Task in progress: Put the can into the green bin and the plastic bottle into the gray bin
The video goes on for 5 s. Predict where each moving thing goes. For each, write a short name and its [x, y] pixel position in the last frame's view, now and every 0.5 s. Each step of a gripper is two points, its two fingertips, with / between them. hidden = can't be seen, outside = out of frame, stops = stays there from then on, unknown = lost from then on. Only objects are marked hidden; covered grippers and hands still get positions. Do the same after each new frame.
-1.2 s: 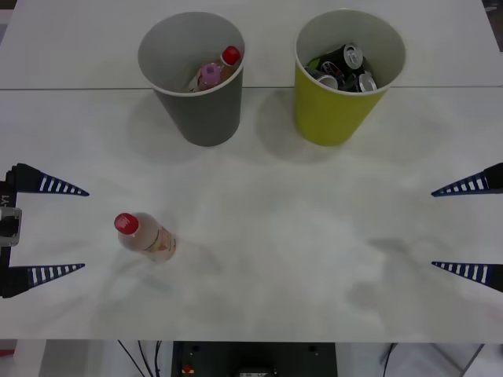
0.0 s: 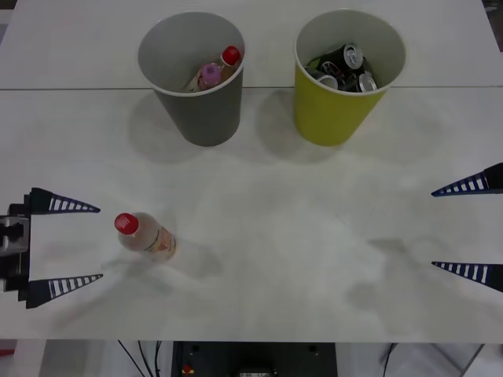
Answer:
clear plastic bottle with red cap and fruit label: [146, 236] [146, 236] [146, 236] [146, 236] [146, 236] [147, 236] [142, 233] [134, 227] [114, 214] [88, 189] [71, 146]
robot's left gripper: [99, 275]/[96, 215] [114, 278]/[107, 222] [128, 274]/[116, 221] [145, 270]/[130, 218] [161, 261]/[144, 212] [169, 253]/[153, 212] [163, 238]/[159, 227] [159, 234]/[155, 222] [132, 219]/[129, 208] [106, 196]/[103, 186] [91, 153]/[87, 145]

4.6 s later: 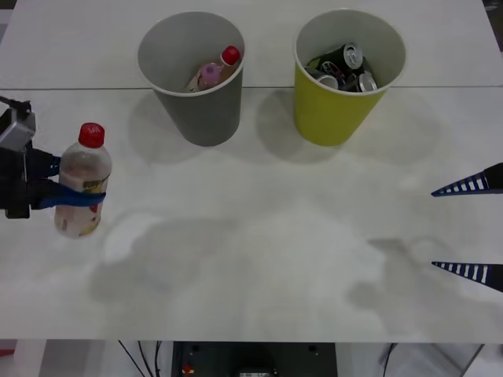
clear plastic bottle with red cap and fruit label: [83, 183] [68, 137] [77, 94] [97, 53] [134, 18] [161, 9] [181, 33] [186, 55] stops
robot's left gripper: [102, 190]/[100, 180] [89, 144]/[84, 136] [85, 104]/[77, 95] [120, 58]/[112, 49] [151, 18]/[142, 10] outside [196, 4]/outside [175, 29]/outside [126, 72]/[100, 33] [91, 137]/[79, 83] [71, 189]/[69, 129]

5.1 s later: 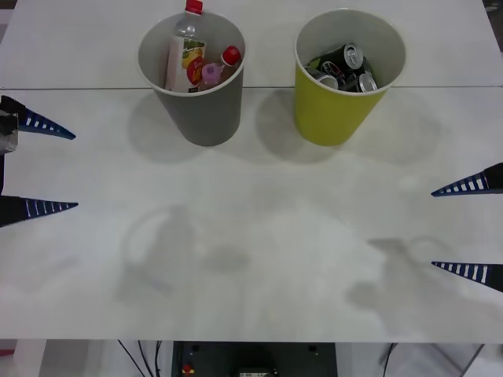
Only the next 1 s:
robot's left gripper: [72, 204]/[69, 142] [70, 245]/[73, 181] [74, 260]/[78, 195]

